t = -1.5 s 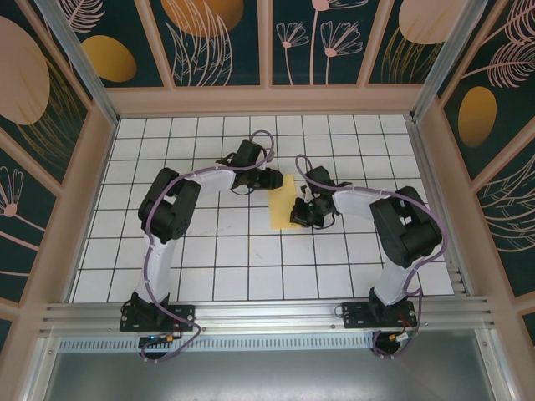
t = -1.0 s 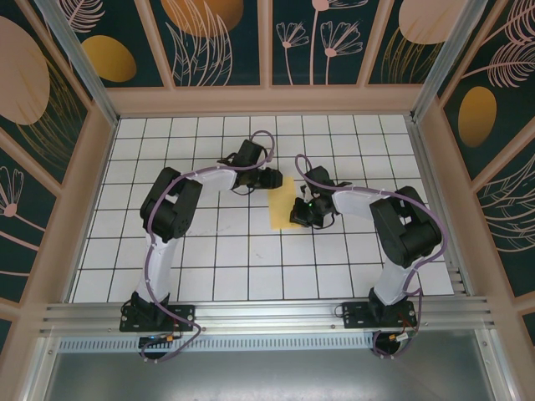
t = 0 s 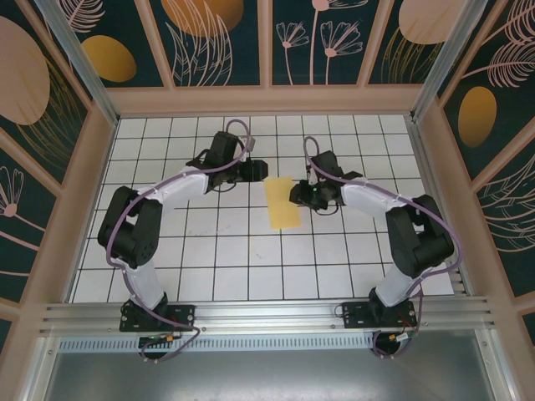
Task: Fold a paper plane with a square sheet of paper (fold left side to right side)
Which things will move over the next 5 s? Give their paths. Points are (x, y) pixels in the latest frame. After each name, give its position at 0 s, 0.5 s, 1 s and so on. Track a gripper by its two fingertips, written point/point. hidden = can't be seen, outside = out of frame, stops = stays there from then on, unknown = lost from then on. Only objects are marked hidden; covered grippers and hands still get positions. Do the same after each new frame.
robot's left gripper: (255, 171)/(266, 171) (271, 193)/(281, 192) (270, 201)/(280, 199) (269, 202)/(278, 200) (269, 202)/(278, 200) (269, 204)/(278, 203) (268, 200)/(278, 198) (268, 202)/(278, 200) (269, 208)/(278, 206) stops
robot's right gripper: (292, 200)/(300, 202) (302, 203)/(311, 207) (300, 203)/(313, 208) (295, 195)/(308, 201) (293, 199)/(304, 204) (296, 214)/(306, 219) (294, 202)/(305, 207) (289, 177)/(300, 181) (283, 171)/(294, 174) (280, 172)/(291, 175) (280, 178)/(291, 181)

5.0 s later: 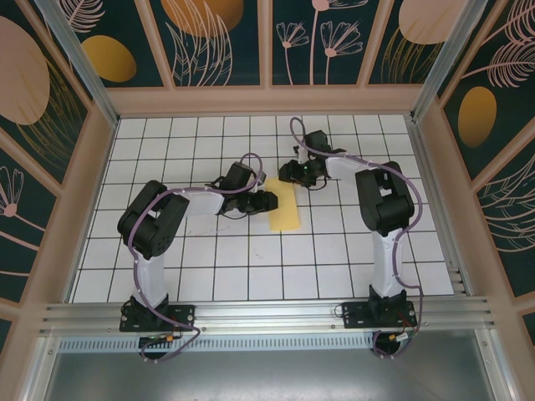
robot's right gripper: (280, 179)/(291, 181) (280, 178)/(291, 180) (280, 173)/(293, 175) (280, 171)/(293, 173) (286, 186)/(301, 189) (282, 177)/(297, 180) (280, 177)/(295, 179) stops

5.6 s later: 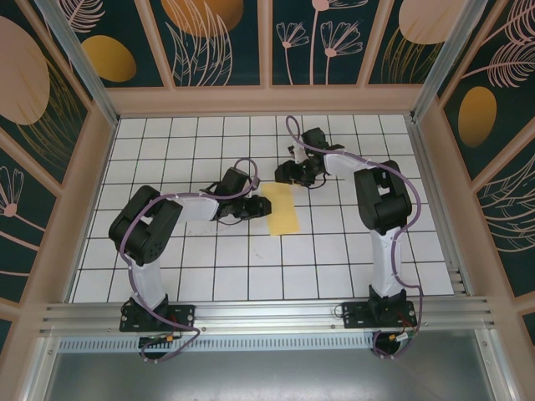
robot's left gripper: (263, 212)/(270, 210) (263, 212)/(271, 210) (263, 212)/(271, 210) (262, 212)/(270, 210) (263, 210)/(271, 208) (266, 207)/(274, 205) (266, 199)/(274, 197) (263, 201)/(270, 199) stops
robot's right gripper: (276, 180)/(289, 182) (276, 181)/(288, 183) (277, 182)/(287, 183) (280, 182)/(284, 182) (282, 181)/(292, 181) (288, 188)/(301, 190) (278, 174)/(292, 176) (275, 179)/(290, 180) (284, 190)/(298, 192) (289, 214)/(302, 219) (285, 219)/(301, 225)

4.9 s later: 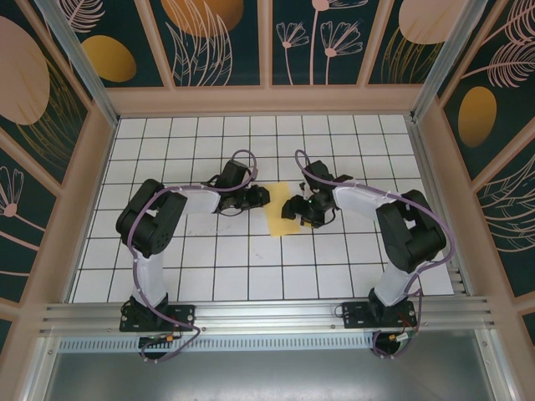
robot's left gripper: (263, 201)/(269, 200) (263, 201)/(269, 200) (263, 201)/(269, 200) (263, 201)/(268, 200) (263, 201)/(268, 200) (263, 201)/(268, 200) (263, 201)/(268, 200) (263, 201)/(268, 200) (263, 201)/(268, 200) (256, 195)/(264, 193) (266, 219)/(280, 224)
robot's right gripper: (285, 218)/(301, 224) (284, 223)/(302, 228) (279, 223)/(296, 228) (274, 217)/(291, 221) (275, 217)/(298, 222) (273, 219)/(296, 223) (270, 220)/(293, 224) (266, 215)/(288, 219) (272, 204)/(287, 211) (277, 207)/(285, 213) (278, 203)/(285, 209)

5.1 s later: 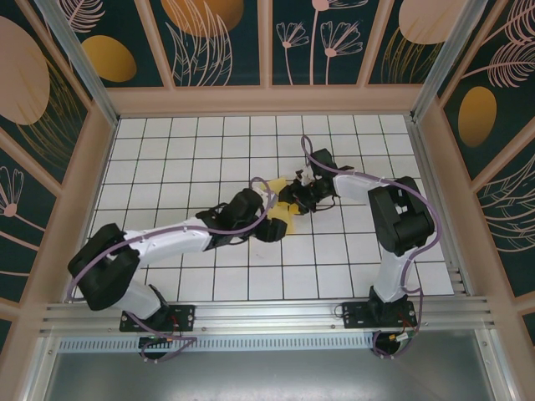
robot's left gripper: (269, 222)/(284, 227) (277, 220)/(298, 229) (277, 219)/(292, 226) (279, 220)/(288, 225) (279, 219)/(289, 223) (280, 219)/(289, 224) (277, 221)/(294, 229) (275, 219)/(292, 227) (277, 219)/(289, 226) (278, 217)/(289, 223) (284, 220)/(285, 221)

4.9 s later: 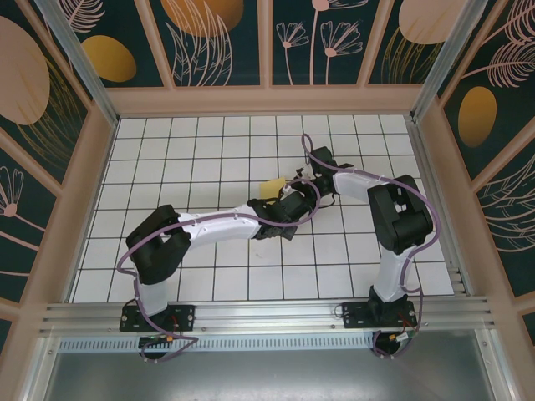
robot's left gripper: (282, 219)/(286, 221) (286, 221)/(287, 221) (285, 222)/(285, 222) (278, 218)/(279, 218) (271, 215)/(272, 215) (267, 212)/(267, 212) stops
robot's right gripper: (278, 202)/(285, 208) (278, 201)/(286, 208) (290, 180)/(301, 189) (302, 202)/(310, 208) (290, 221)/(292, 223) (289, 227)/(291, 229) (290, 230)/(293, 232) (290, 231)/(292, 232) (289, 231)/(292, 232) (289, 230)/(292, 231) (284, 210)/(286, 212)

